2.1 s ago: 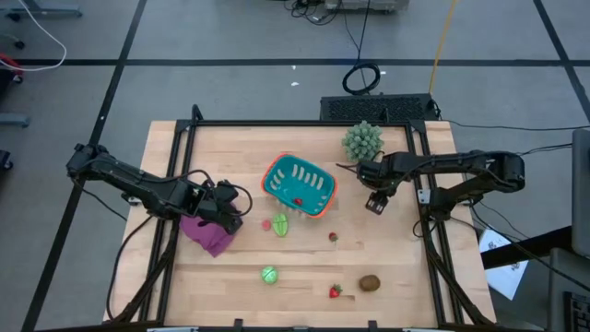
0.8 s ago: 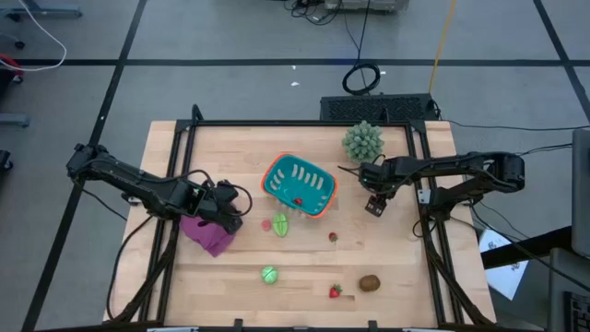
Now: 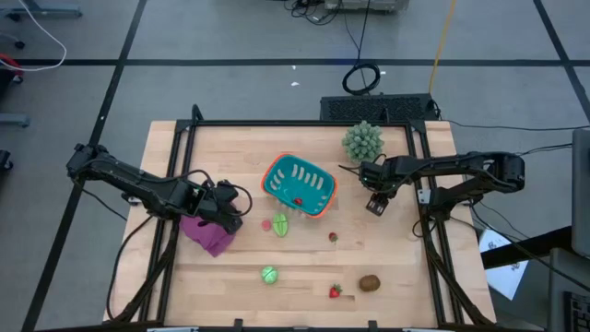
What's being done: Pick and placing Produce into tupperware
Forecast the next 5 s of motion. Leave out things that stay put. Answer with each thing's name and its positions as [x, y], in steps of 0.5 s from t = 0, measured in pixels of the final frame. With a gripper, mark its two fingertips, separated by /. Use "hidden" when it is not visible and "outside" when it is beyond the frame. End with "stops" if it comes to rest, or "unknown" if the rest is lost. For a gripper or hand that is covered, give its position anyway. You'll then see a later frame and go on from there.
robot's left gripper: [232, 201]/[241, 212] [232, 201]/[241, 212] [233, 199]/[241, 210] [233, 198]/[241, 210] [233, 197]/[241, 210] [233, 197]/[241, 209] [233, 197]/[241, 209] [233, 197]/[242, 209] [233, 197]/[242, 209] [233, 197]/[241, 209] [244, 202]/[251, 215]
robot's right gripper: [378, 201]/[381, 196] [376, 201]/[378, 197] [340, 200]/[342, 195] [315, 198]/[316, 193] [315, 191]/[316, 186] [313, 194]/[315, 188] [315, 197]/[316, 191] [314, 197]/[314, 191] [314, 197]/[315, 190] [312, 196]/[313, 186] [307, 192]/[307, 179]

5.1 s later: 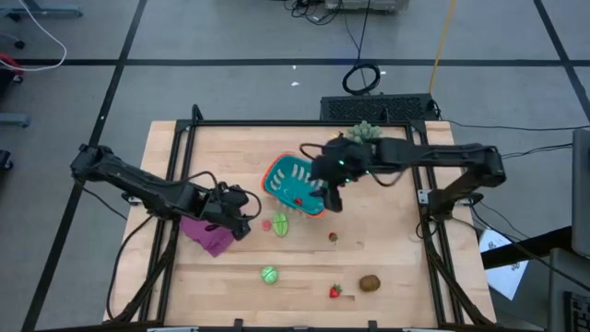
pink toy radish: [266, 225] [266, 225] hidden hidden hidden [261, 243] [261, 243] [261, 243] hidden hidden [261, 241]
robot's left gripper: [246, 205]/[253, 218] [255, 211]/[260, 224] [261, 209]/[267, 222] [263, 214]/[268, 228] [257, 229]/[262, 242] [255, 234]/[261, 246] [255, 236]/[261, 249] [257, 236]/[263, 248] stops

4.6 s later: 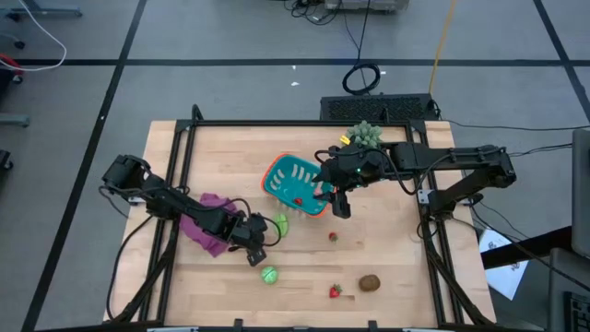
pink toy radish: hidden [261, 241] [262, 215] [274, 190] [289, 168] [291, 172] [290, 174] [289, 176] hidden hidden [281, 190]
robot's left gripper: [259, 237]/[262, 245] [260, 238]/[263, 243] [258, 217]/[261, 222] [268, 166]/[272, 172] [286, 167]/[288, 173] [289, 171]/[291, 176] [287, 176]/[290, 181] [286, 176]/[288, 181] [285, 174]/[289, 182] [281, 170]/[285, 181] [269, 204]/[276, 213]
robot's right gripper: [313, 196]/[313, 182] [313, 196]/[312, 182] [312, 196]/[311, 182] [312, 179]/[313, 164] [322, 127]/[329, 113] [327, 111]/[335, 98] stops

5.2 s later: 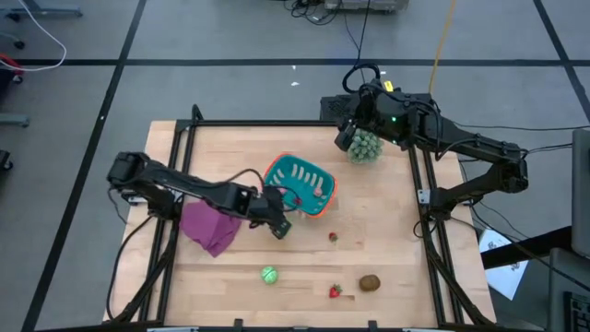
robot's left gripper: [277, 213]/[285, 220] [277, 221]/[287, 225] [273, 220]/[284, 224] [277, 221]/[288, 226] [276, 221]/[289, 227] [278, 224]/[291, 229] [280, 225]/[292, 230] [282, 220]/[294, 226] [289, 224]/[301, 230] [293, 227]/[305, 234] [294, 230]/[305, 236]

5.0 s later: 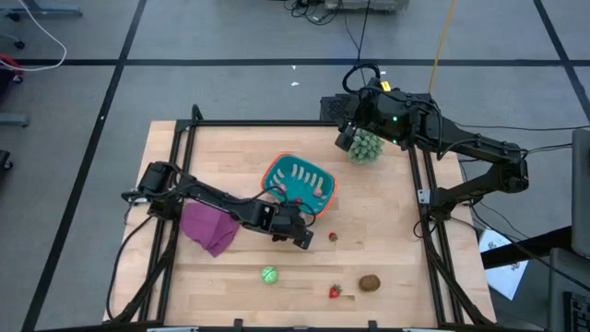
robot's left gripper: [294, 230]/[305, 236] [291, 223]/[303, 230] [285, 220]/[297, 227] [284, 219]/[296, 225] [283, 222]/[294, 228] [273, 220]/[284, 226] [272, 219]/[284, 225] [272, 226]/[282, 233] [274, 223]/[284, 231] stops

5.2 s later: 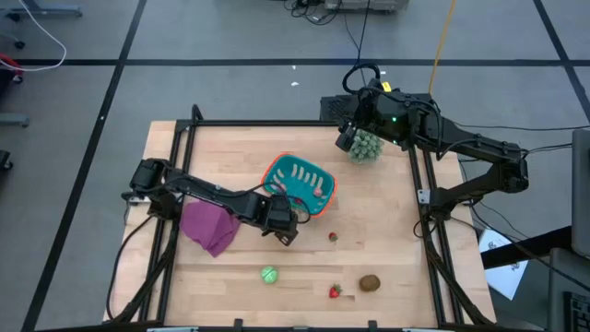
robot's left gripper: [274, 218]/[284, 227] [277, 218]/[290, 229] [275, 218]/[288, 229] [277, 220]/[290, 230] [280, 224]/[294, 235] [270, 231]/[284, 242] [249, 230]/[263, 241] [237, 215]/[252, 226] [222, 204]/[239, 215] [213, 196]/[229, 209] [214, 194]/[229, 207]
robot's right gripper: [328, 111]/[336, 97] [328, 111]/[336, 97] [327, 112]/[335, 99] [327, 113]/[335, 99] [327, 113]/[335, 99] [326, 124]/[332, 110] [325, 165]/[326, 150] [319, 214]/[317, 199] [308, 247]/[304, 233] [281, 253]/[279, 238] [281, 239]/[282, 226]

